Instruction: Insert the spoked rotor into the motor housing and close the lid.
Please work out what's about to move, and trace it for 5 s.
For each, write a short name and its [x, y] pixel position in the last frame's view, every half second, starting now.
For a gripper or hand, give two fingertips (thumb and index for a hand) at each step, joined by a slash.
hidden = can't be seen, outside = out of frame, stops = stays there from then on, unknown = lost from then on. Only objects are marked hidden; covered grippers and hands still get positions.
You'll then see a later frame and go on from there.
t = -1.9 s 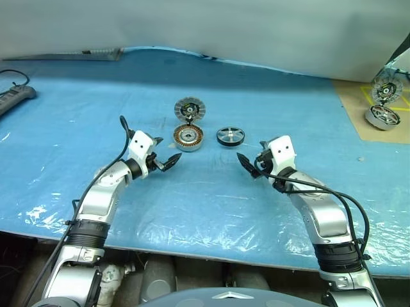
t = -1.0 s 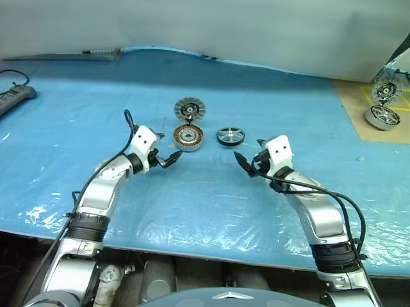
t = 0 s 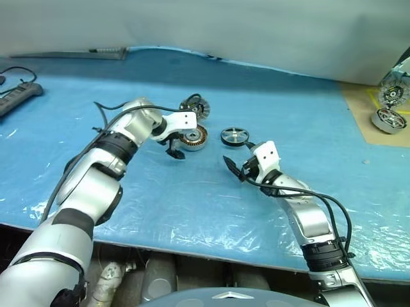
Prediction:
motor housing with copper coils: [193, 137] [195, 137] [196, 136] [196, 136] [197, 137] [198, 137] [199, 139] [200, 151] [203, 164] [205, 170] [204, 172]
round metal motor lid: [195, 109] [197, 108] [198, 108] [199, 107] [200, 107] [201, 107] [202, 109] [201, 120] [203, 129] [208, 137] hidden
left gripper: [190, 133]/[184, 158] [191, 124]/[184, 146] [197, 125]/[189, 150] [200, 127]/[193, 154] [201, 128]/[196, 156] [203, 129]/[199, 158] [202, 134]/[199, 154] [202, 147]/[200, 166] [206, 159]/[203, 178] [211, 165]/[208, 194] [213, 158]/[211, 189]
right gripper: [223, 155]/[245, 142] [221, 156]/[244, 143] [222, 158]/[244, 144] [222, 158]/[244, 144] [222, 158]/[244, 145] [223, 159]/[244, 145] [222, 158]/[244, 145] [221, 160]/[243, 147] [223, 163]/[244, 151] [226, 164]/[247, 151] [226, 162]/[248, 150]

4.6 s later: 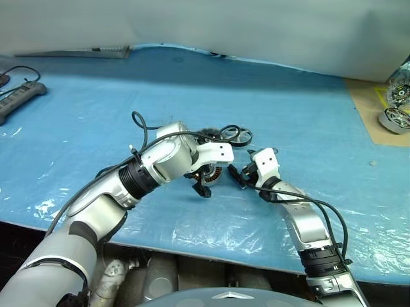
spoked rotor: [238, 137] [236, 136] [233, 135] [232, 134] stops
small ring washer: [274, 151] [272, 149] [269, 147] [268, 147] [268, 146] [267, 146] [251, 143] [247, 143] [247, 143] [247, 145] [247, 150]
left gripper: [212, 166]/[209, 197] [213, 157]/[211, 187] [194, 150]/[205, 173] [181, 152]/[195, 175] [177, 154]/[192, 177] [176, 156]/[193, 178] [177, 153]/[195, 174] [177, 152]/[195, 172] [178, 153]/[197, 174] [178, 154]/[196, 175] [177, 155]/[194, 177]
right gripper: [227, 164]/[247, 150] [225, 161]/[248, 150] [232, 164]/[255, 153] [239, 160]/[260, 150] [247, 152]/[267, 145] [250, 148]/[269, 143] [252, 151]/[271, 146] [253, 150]/[271, 146] [244, 145]/[260, 140] [238, 146]/[252, 141] [243, 150]/[251, 147]
human hand: outside outside outside outside outside [275, 141]/[270, 139] [251, 144]/[249, 139] [336, 177]/[329, 166] outside outside outside

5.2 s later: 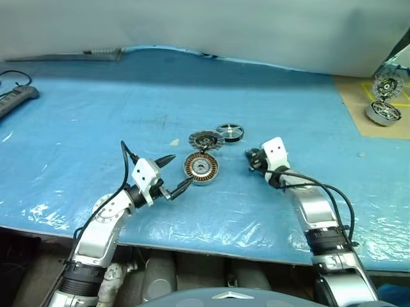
small ring washer: [247, 152] [221, 150] [206, 159] [200, 166] stops
left gripper: [176, 155]/[193, 178] [177, 163]/[194, 185] [176, 165]/[194, 185] [176, 166]/[194, 185] [176, 168]/[195, 187] stops
right gripper: [245, 152]/[250, 150] [218, 154]/[223, 147] [203, 162]/[207, 155] [197, 168]/[201, 161] [198, 167]/[205, 158] [199, 165]/[207, 157] [200, 164]/[203, 161] [199, 164]/[201, 162] [198, 167]/[201, 165] [197, 166]/[200, 163] [197, 164]/[200, 161]

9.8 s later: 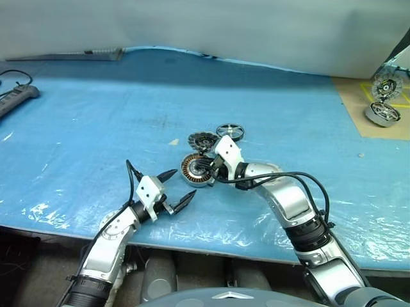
spoked rotor: [230, 132] [228, 132] [230, 132] [229, 132] [231, 134] [238, 136] [234, 148] [212, 161] [197, 166] stops
left gripper: [178, 169]/[197, 189] [173, 167]/[192, 187] [171, 166]/[190, 186] [170, 166]/[189, 185] [172, 164]/[190, 183] [174, 165]/[192, 184] [172, 166]/[189, 185] [168, 169]/[187, 187] stops
right gripper: [195, 163]/[198, 161] [234, 143]/[237, 139] [226, 129]/[230, 125] [224, 134]/[227, 129] [226, 136]/[233, 130] [235, 138]/[241, 132] [233, 151]/[236, 142] [213, 165]/[214, 154] [198, 171]/[198, 159] [201, 169]/[201, 157] [212, 159]/[213, 151]

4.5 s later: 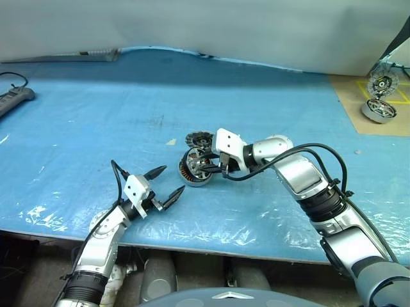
round metal motor lid: [203, 141] [202, 141] [201, 141] [199, 141] [203, 143] [200, 154] [196, 166] [197, 165] [195, 166] stops
right gripper: [201, 169]/[201, 157] [212, 159]/[213, 151] [223, 150]/[225, 145] [227, 133]/[229, 130] [200, 132]/[203, 129] [194, 145]/[196, 142] [191, 151]/[195, 147] [196, 152]/[204, 140] [187, 171]/[198, 148] [184, 171]/[193, 153] [182, 169]/[192, 152]

